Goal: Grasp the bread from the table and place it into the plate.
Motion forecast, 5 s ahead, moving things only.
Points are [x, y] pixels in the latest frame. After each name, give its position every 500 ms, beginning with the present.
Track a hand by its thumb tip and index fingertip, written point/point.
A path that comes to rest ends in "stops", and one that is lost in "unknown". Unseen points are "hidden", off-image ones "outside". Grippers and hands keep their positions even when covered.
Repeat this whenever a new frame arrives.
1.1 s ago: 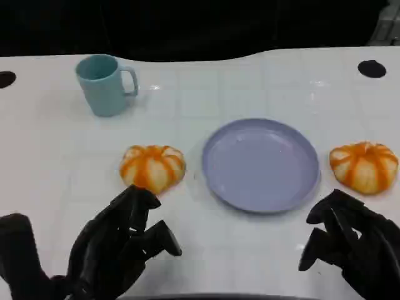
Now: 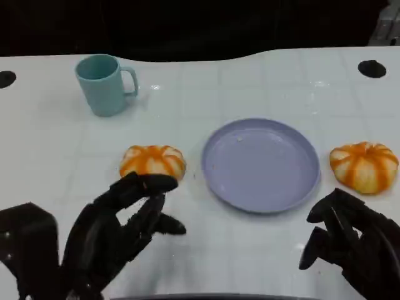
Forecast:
orange-striped bread bun: [152, 169] [152, 169] [152, 169] [152, 169] [152, 169] [152, 169] [151, 170] [153, 151] [162, 137] [196, 142] [229, 146]
left robot hand: [184, 231]/[176, 183] [176, 204]/[178, 133] [160, 204]/[185, 130] [156, 196]/[188, 143] [153, 191]/[173, 151] [152, 189]/[170, 152] [151, 189]/[170, 153] [155, 172]/[173, 138] [165, 159]/[183, 126] [197, 163]/[215, 128] [228, 166]/[248, 131]

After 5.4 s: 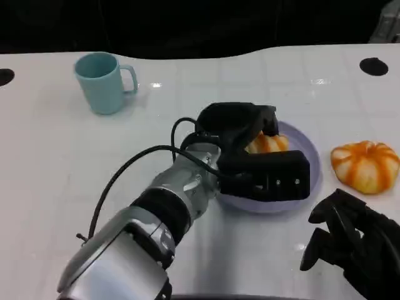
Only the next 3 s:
orange-striped bread bun: [256, 149] [265, 170] [271, 182] stops
left robot hand: [253, 169]/[274, 133] [248, 175]/[276, 132] [244, 170]/[269, 125] [241, 149]/[249, 108] [216, 178]/[209, 134] [192, 230]/[175, 183] [184, 257]/[162, 211]

